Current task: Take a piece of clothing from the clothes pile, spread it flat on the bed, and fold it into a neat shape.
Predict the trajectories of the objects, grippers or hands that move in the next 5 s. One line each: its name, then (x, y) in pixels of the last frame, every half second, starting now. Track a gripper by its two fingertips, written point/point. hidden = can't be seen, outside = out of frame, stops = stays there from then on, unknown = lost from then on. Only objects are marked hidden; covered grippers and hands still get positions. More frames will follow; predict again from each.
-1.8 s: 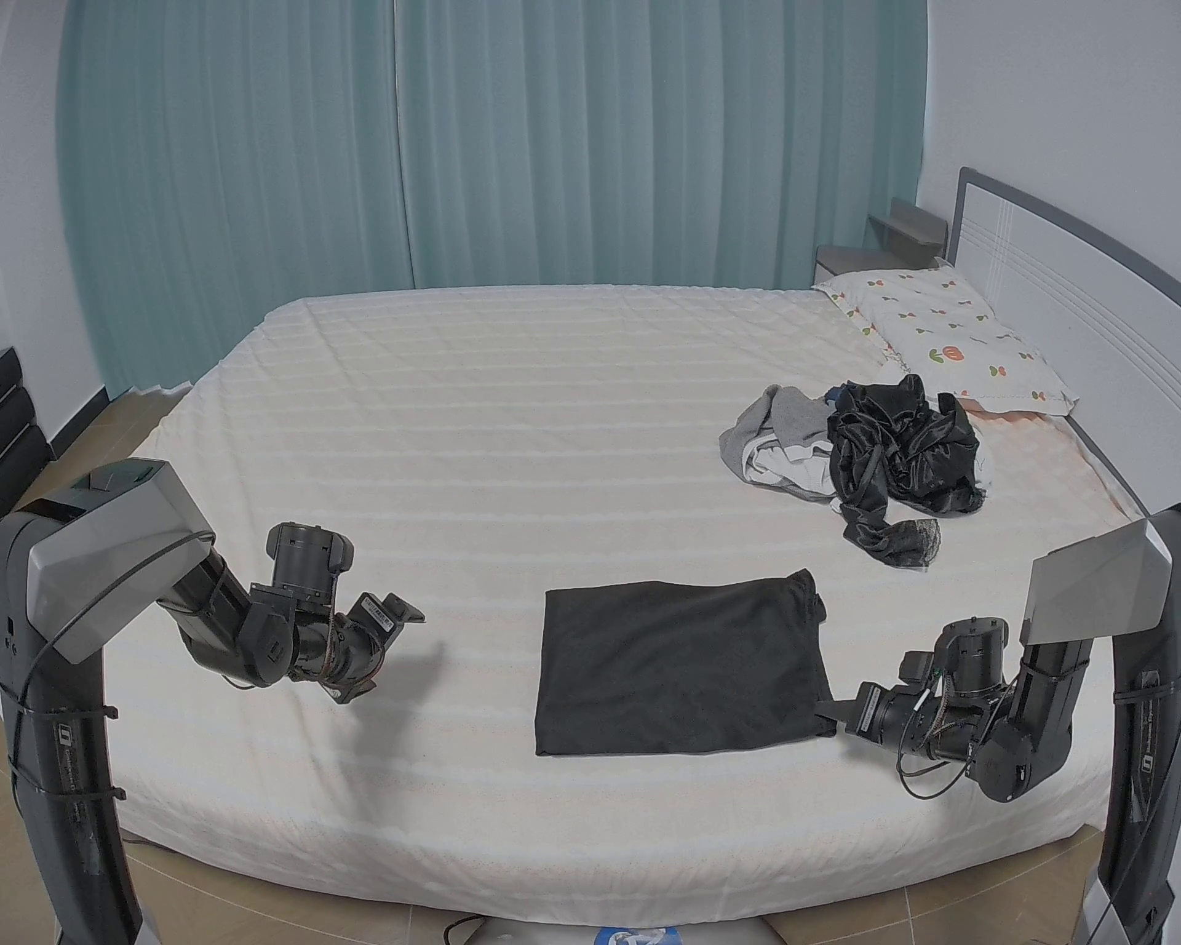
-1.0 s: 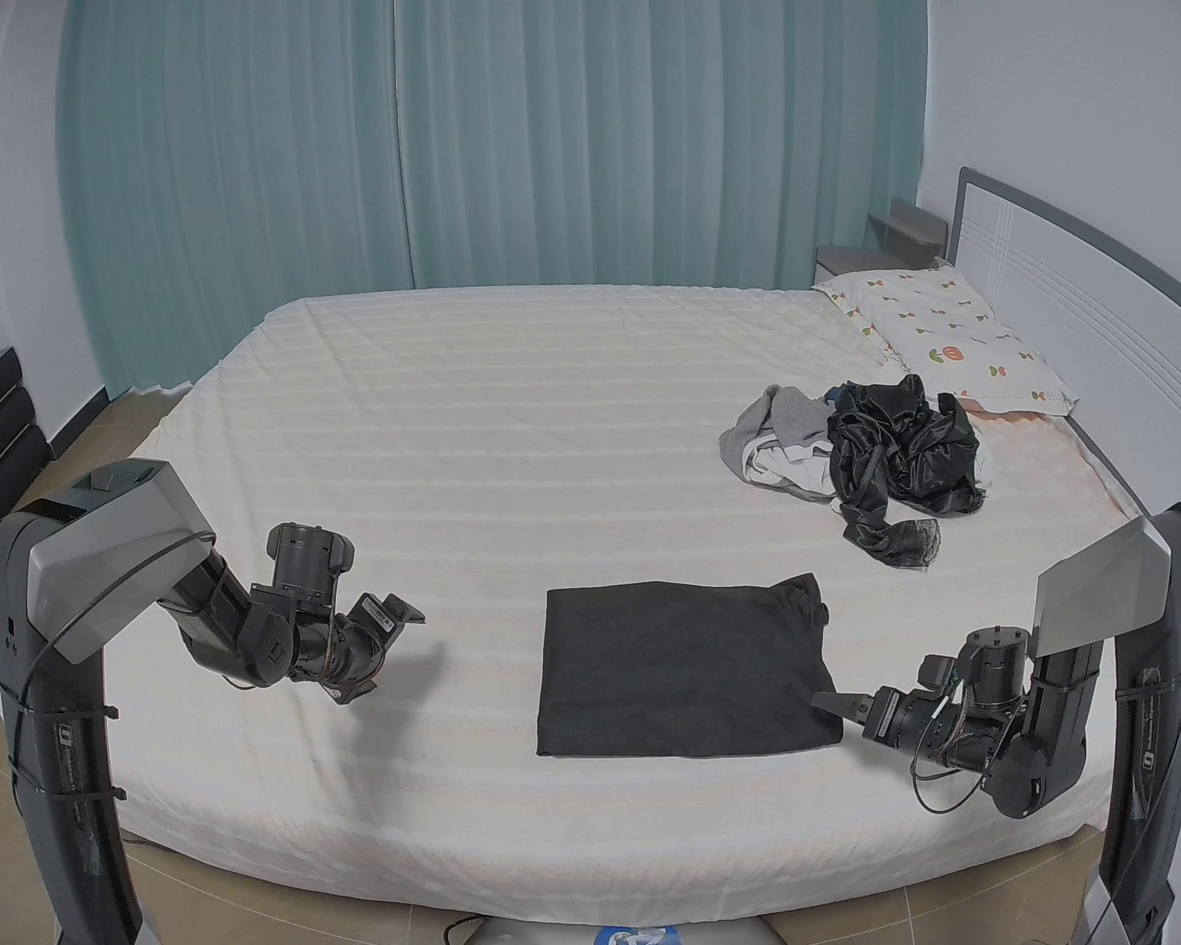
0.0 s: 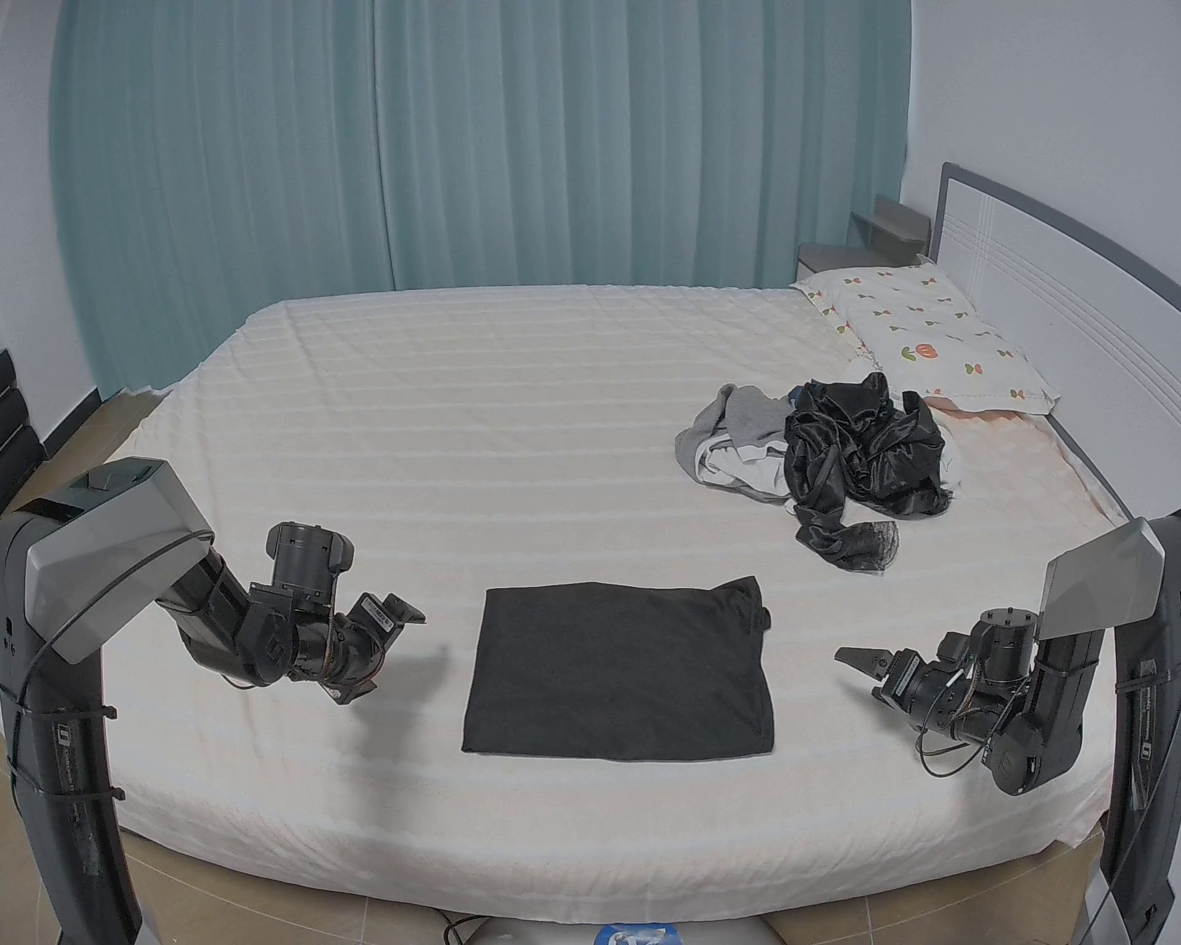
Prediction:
folded black garment: (622, 672) (594, 676) (567, 680) (561, 681) (569, 680) (625, 679) (648, 690) (648, 690) (648, 692) (654, 692) (661, 685)
robot's left gripper: (376, 680)/(423, 618) (385, 662)/(445, 624) (395, 682)/(456, 651) (377, 661)/(424, 608) (373, 668)/(422, 613) (376, 671)/(426, 617) stops
robot's right gripper: (843, 647)/(878, 684) (838, 657)/(873, 693) (824, 666)/(861, 700) (723, 671)/(771, 691) (714, 662)/(767, 675) (706, 661)/(760, 674) (741, 648)/(794, 661) (719, 657)/(775, 663) (694, 677)/(738, 675) (728, 663)/(734, 664) (752, 654)/(757, 656)

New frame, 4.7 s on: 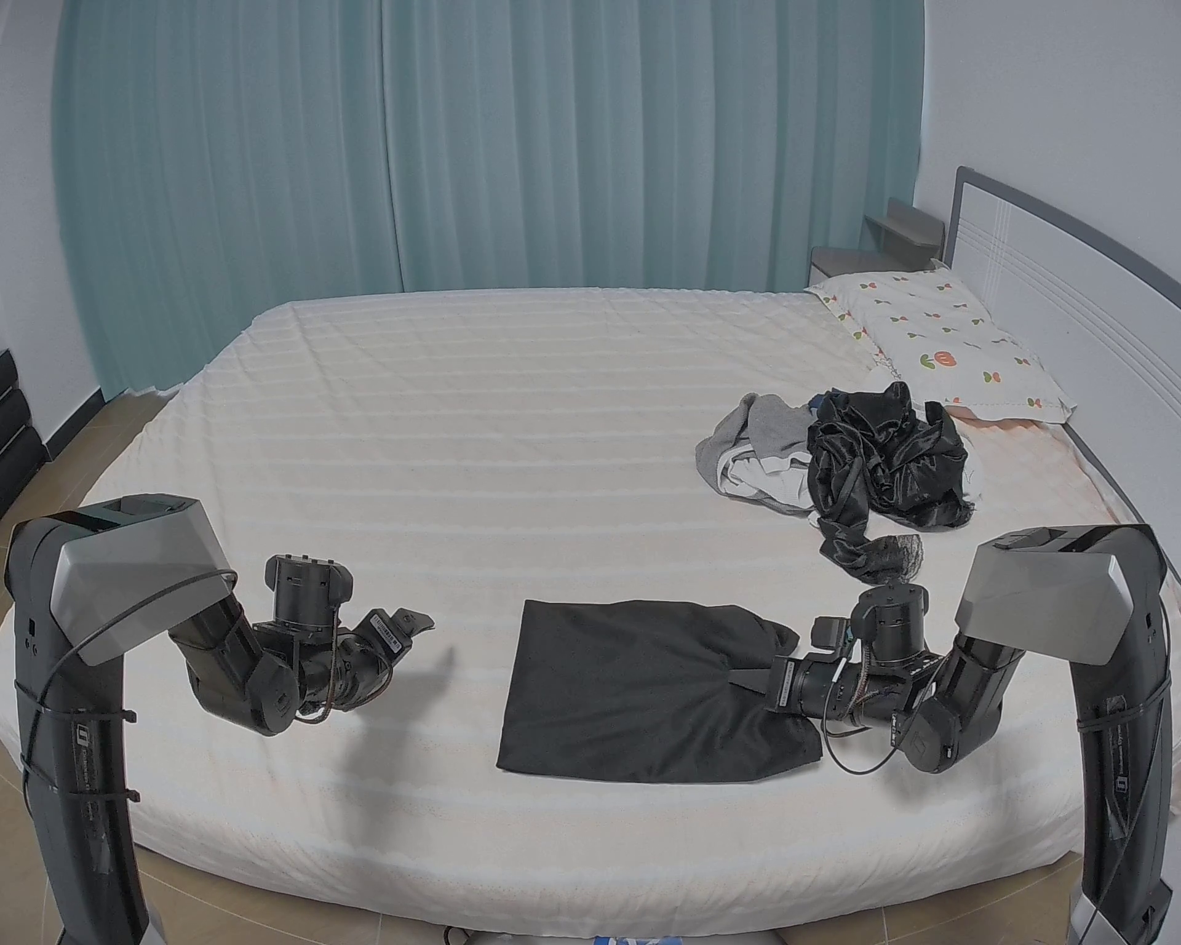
folded black garment: (657, 692) (663, 680) (670, 668) (675, 664) (683, 664) (653, 674) stops
robot's right gripper: (738, 666)/(744, 667) (756, 649)/(761, 650) (756, 637)/(762, 638) (760, 632)/(766, 633) (764, 629)/(770, 630) (739, 628)/(790, 638) (755, 620)/(802, 652) (778, 617)/(779, 620) (772, 595)/(804, 644) (770, 604)/(780, 619) (789, 601)/(790, 604)

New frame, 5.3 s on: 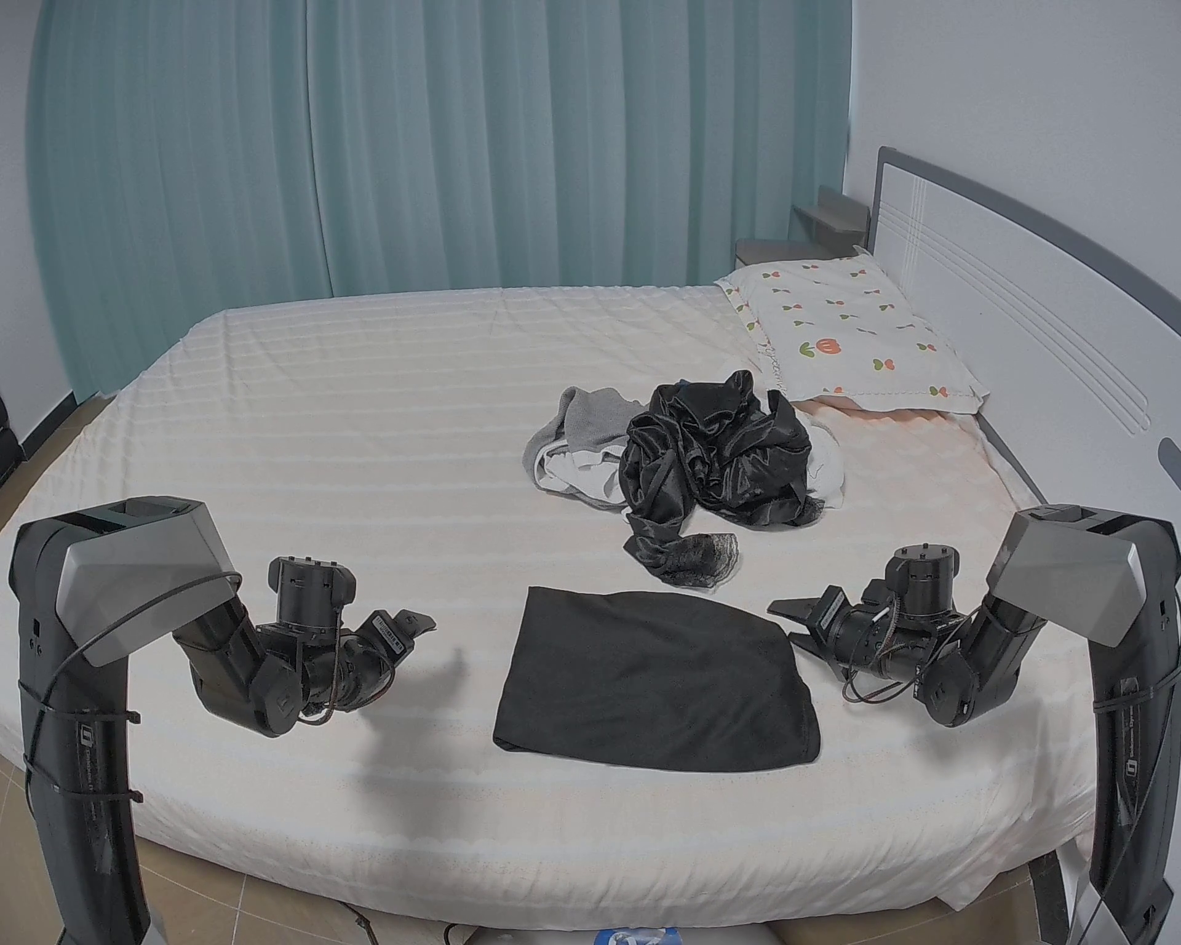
robot's left gripper: (383, 676)/(433, 624) (382, 675)/(433, 623) (382, 676)/(433, 624) (382, 676)/(433, 624) (383, 676)/(433, 624) (383, 675)/(433, 623) (383, 675)/(433, 623) (383, 675)/(433, 623) (383, 675)/(433, 622) (373, 643)/(423, 588) (285, 538)/(347, 479)
robot's right gripper: (768, 597)/(792, 634) (760, 608)/(769, 622) (774, 600)/(776, 602) (778, 602)/(790, 618) (781, 636)/(823, 666) (783, 703)/(822, 716) (811, 736)/(814, 736) (825, 729)/(827, 730) (810, 718)/(847, 732) (874, 650)/(917, 674) (1004, 552)/(1035, 574)

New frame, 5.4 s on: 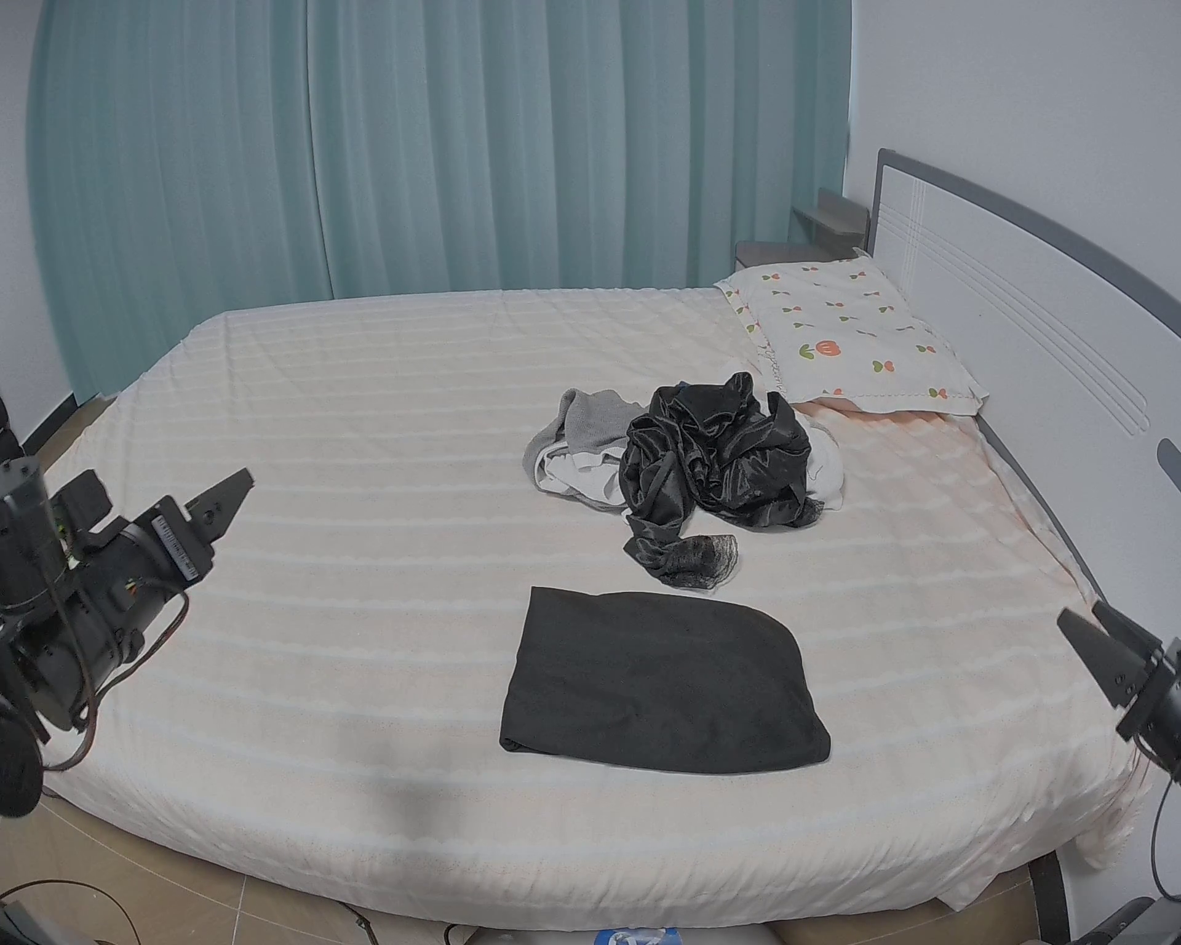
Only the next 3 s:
robot's left gripper: (156, 528)/(231, 483) (11, 604)/(85, 591) outside/(16, 706) outside/(46, 751) (14, 766)/(95, 797) (58, 787)/(142, 834) (57, 787)/(142, 834)
robot's right gripper: (1073, 629)/(1104, 619) (1090, 799)/(1127, 745) (1117, 802)/(1174, 731) (1075, 826)/(1153, 744) (1060, 860)/(1135, 766) (1103, 804)/(1165, 753) (1108, 797)/(1171, 754)

